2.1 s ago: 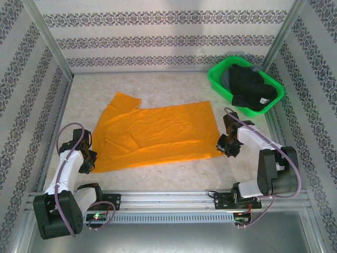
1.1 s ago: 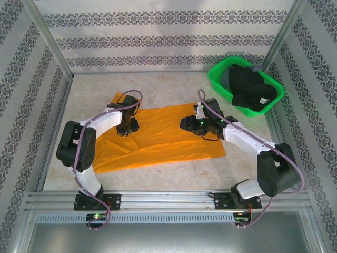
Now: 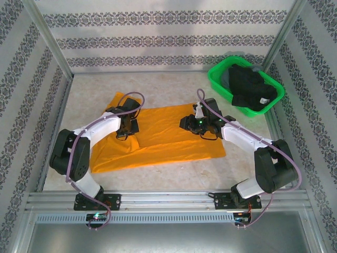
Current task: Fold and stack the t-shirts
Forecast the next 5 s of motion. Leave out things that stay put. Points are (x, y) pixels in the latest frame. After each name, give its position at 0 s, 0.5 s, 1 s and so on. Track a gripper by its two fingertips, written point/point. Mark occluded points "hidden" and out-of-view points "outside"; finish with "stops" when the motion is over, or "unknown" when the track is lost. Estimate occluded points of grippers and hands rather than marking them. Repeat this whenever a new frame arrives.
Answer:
robot's left gripper: (130, 132)/(130, 132) (126, 132)/(132, 131) (139, 135)/(144, 134) (135, 138)/(142, 139) (132, 139)/(137, 140) (133, 141)/(134, 141) (136, 135)/(136, 135) (140, 135)/(140, 135) (143, 135)/(144, 135) (133, 132)/(142, 131) (110, 154)/(114, 151)
robot's right gripper: (179, 125)/(184, 128) (179, 126)/(183, 128) (178, 127)/(182, 129) (177, 126)/(182, 129) (177, 126)/(182, 129) (177, 126)/(182, 129) (177, 126)/(181, 129) (177, 128)/(182, 131) (177, 128)/(182, 131) (178, 129)/(183, 132) (194, 141)/(198, 144)

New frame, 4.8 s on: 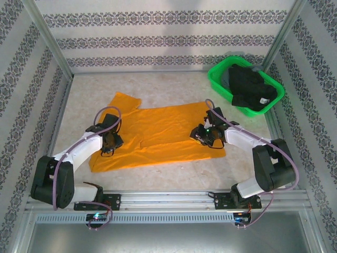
orange t-shirt: (155, 135) (150, 133) (143, 136) stops
robot's left gripper: (113, 147)/(117, 144) (103, 152)/(107, 148) (90, 147)/(94, 142) (98, 106)/(102, 102) (104, 95)/(109, 91) (109, 92)/(115, 89) (111, 95)/(113, 94) (106, 109)/(106, 109) (106, 110)/(106, 109) (109, 111)/(109, 111) (116, 111)/(116, 111)
robot's right gripper: (191, 137)/(194, 140) (193, 147)/(198, 150) (185, 150)/(191, 154) (185, 113)/(191, 117) (186, 112)/(192, 116) (190, 112)/(195, 116) (191, 110)/(196, 114) (200, 108)/(205, 113) (200, 106)/(204, 109) (201, 109)/(201, 109) (196, 101)/(197, 102)

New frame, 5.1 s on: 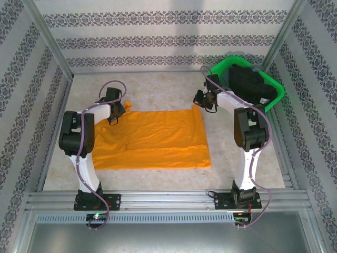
orange t-shirt: (143, 139) (143, 139) (143, 141) (143, 143) (142, 146) (142, 148) stops
robot's left gripper: (116, 114)/(117, 113) (114, 106)/(114, 106) (103, 113)/(103, 112) (91, 125)/(91, 125) (86, 137)/(86, 137) (83, 147)/(84, 146) (87, 158)/(87, 158) (83, 162)/(90, 155) (95, 147)/(97, 144) (116, 160)/(117, 160) (117, 163)/(121, 162)
robot's right gripper: (196, 102)/(196, 102) (191, 103)/(191, 103) (190, 105)/(191, 105) (199, 121)/(199, 121) (205, 131)/(205, 131) (208, 136)/(208, 136) (207, 141)/(208, 141) (207, 144)/(212, 145) (196, 150)/(200, 153) (186, 148)/(190, 151) (185, 147)/(189, 149)

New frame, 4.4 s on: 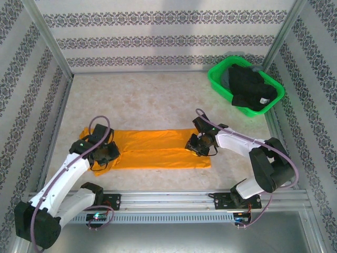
orange t-shirt: (144, 149) (144, 149) (144, 149) (144, 149) (144, 149) (144, 149) (147, 149) (154, 146) (158, 144) stops
robot's left gripper: (114, 155)/(116, 154) (116, 163)/(120, 162) (115, 163)/(122, 162) (116, 161)/(121, 161) (121, 158)/(121, 158) (125, 162)/(126, 162) (125, 161)/(133, 158) (117, 152)/(124, 148) (105, 163)/(111, 157) (105, 157)/(110, 153) (104, 157)/(109, 153)
robot's right gripper: (188, 150)/(192, 152) (185, 147)/(189, 149) (184, 146)/(189, 149) (184, 146)/(189, 149) (185, 146)/(189, 149) (190, 147)/(194, 150) (195, 151)/(199, 153) (207, 137)/(210, 141) (202, 127)/(207, 132) (194, 130)/(200, 135) (193, 129)/(198, 133)

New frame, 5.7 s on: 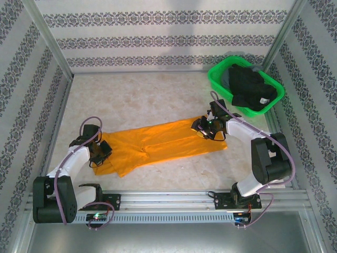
orange t-shirt: (158, 144) (158, 144) (157, 144) (156, 144) (154, 141) (148, 128) (154, 125) (155, 125) (155, 125) (155, 124) (157, 121)
robot's left gripper: (108, 155)/(109, 154) (106, 146)/(106, 145) (101, 143)/(101, 143) (99, 136)/(104, 133) (114, 144)/(117, 142) (120, 142)/(121, 140) (137, 147)/(141, 144) (112, 148)/(119, 143) (109, 158)/(117, 154) (134, 158)/(139, 154) (124, 146)/(127, 141)
robot's right gripper: (192, 129)/(197, 133) (192, 129)/(197, 133) (192, 129)/(197, 133) (197, 140)/(200, 143) (193, 139)/(195, 142) (178, 101)/(181, 105) (178, 92)/(183, 95) (177, 125)/(183, 130) (170, 157)/(175, 162) (172, 114)/(176, 116) (173, 120)/(177, 122)

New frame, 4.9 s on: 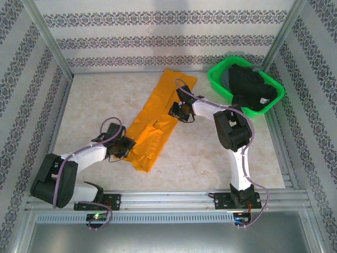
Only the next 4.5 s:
orange t-shirt: (157, 120) (159, 125) (161, 129) (164, 134) (163, 128) stops
robot's left gripper: (131, 151)/(134, 146) (111, 116)/(115, 111) (122, 134)/(126, 129) (129, 125)/(133, 120) (141, 99)/(145, 95) (133, 119)/(139, 114) (138, 163)/(145, 160) (145, 179)/(153, 175) (145, 179)/(153, 175) (142, 182)/(149, 178)
robot's right gripper: (171, 115)/(175, 117) (158, 147)/(163, 151) (194, 128)/(199, 132) (197, 149)/(202, 151) (178, 162)/(182, 165) (194, 156)/(201, 161) (191, 168)/(197, 170) (188, 167)/(196, 169) (190, 171)/(193, 172) (180, 173)/(180, 173)

